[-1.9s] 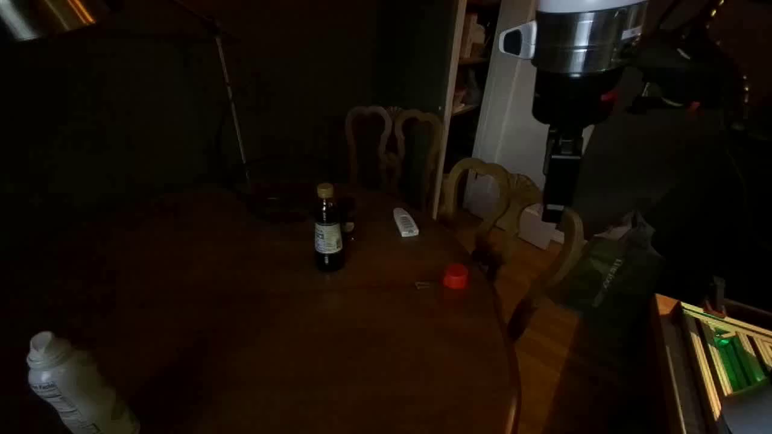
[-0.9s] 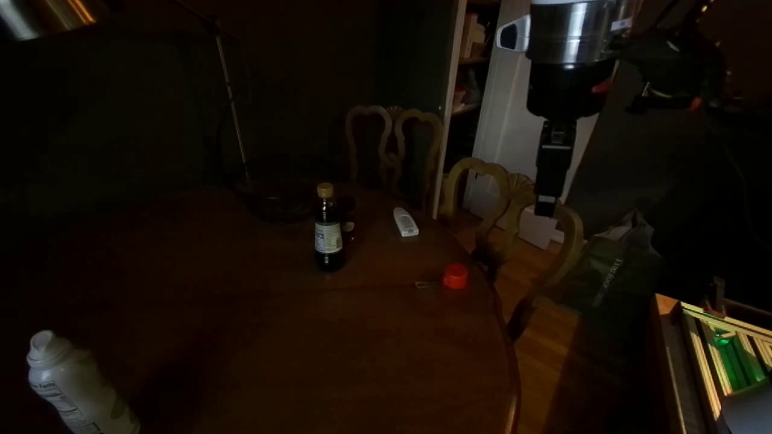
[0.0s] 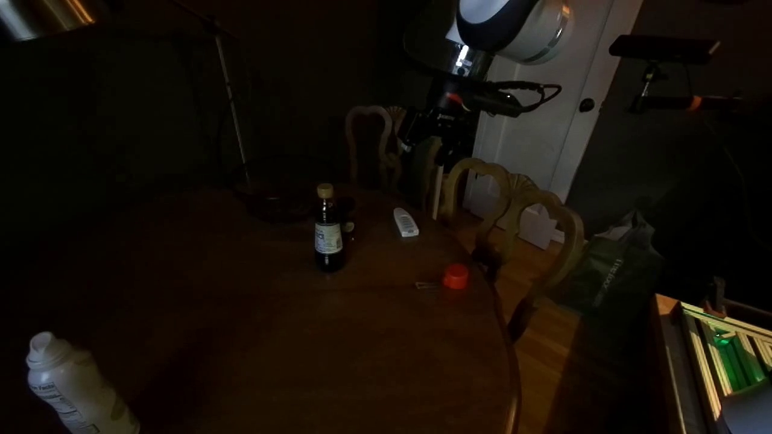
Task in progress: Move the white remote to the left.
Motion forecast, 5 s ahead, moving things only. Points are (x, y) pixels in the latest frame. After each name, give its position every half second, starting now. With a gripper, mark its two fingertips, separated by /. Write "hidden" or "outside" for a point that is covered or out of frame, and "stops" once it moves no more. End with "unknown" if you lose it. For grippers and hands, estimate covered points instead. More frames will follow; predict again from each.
gripper: (438, 164)/(406, 164) (437, 163)/(406, 163) (441, 179)/(412, 180) (430, 193)/(402, 195) (426, 201)/(398, 203) (425, 205)/(398, 207) (425, 205)/(398, 207) (426, 209)/(399, 212) (424, 213)/(397, 217) (420, 214)/(393, 220) (412, 222)/(393, 226)

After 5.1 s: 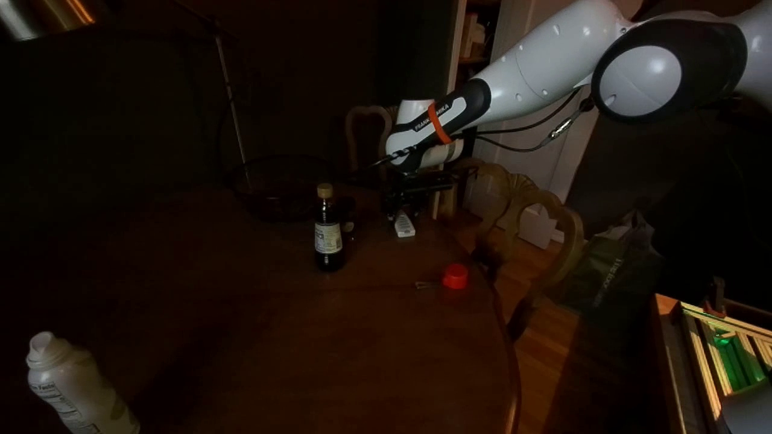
white remote: (403, 223) (410, 224) (433, 228) (457, 232) (465, 238) (466, 253) (452, 287) (449, 324) (444, 367) hidden hidden
gripper: (411, 222)/(394, 226) (415, 223)/(401, 226) (441, 221)/(431, 229) (462, 227)/(458, 239) (473, 238)/(476, 253) (468, 240)/(472, 255) (447, 276)/(459, 294) (442, 314)/(465, 331) (431, 348)/(461, 361) (427, 409)/(462, 411) (411, 433)/(445, 423)

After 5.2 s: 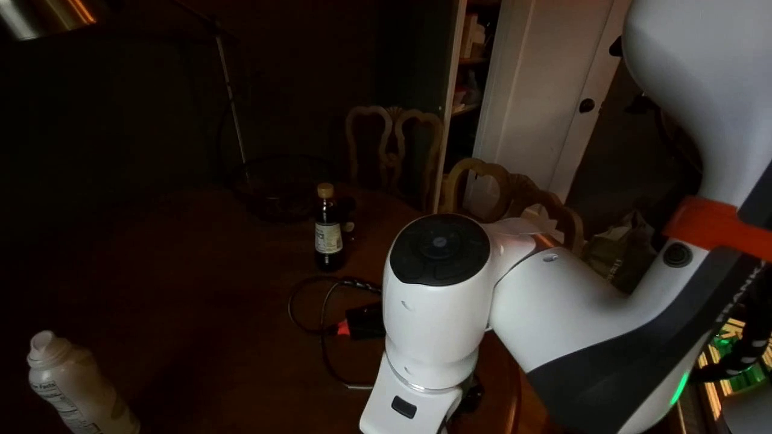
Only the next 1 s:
gripper: outside/(444, 420) (385, 400)/(448, 394) (414, 294)/(476, 309)

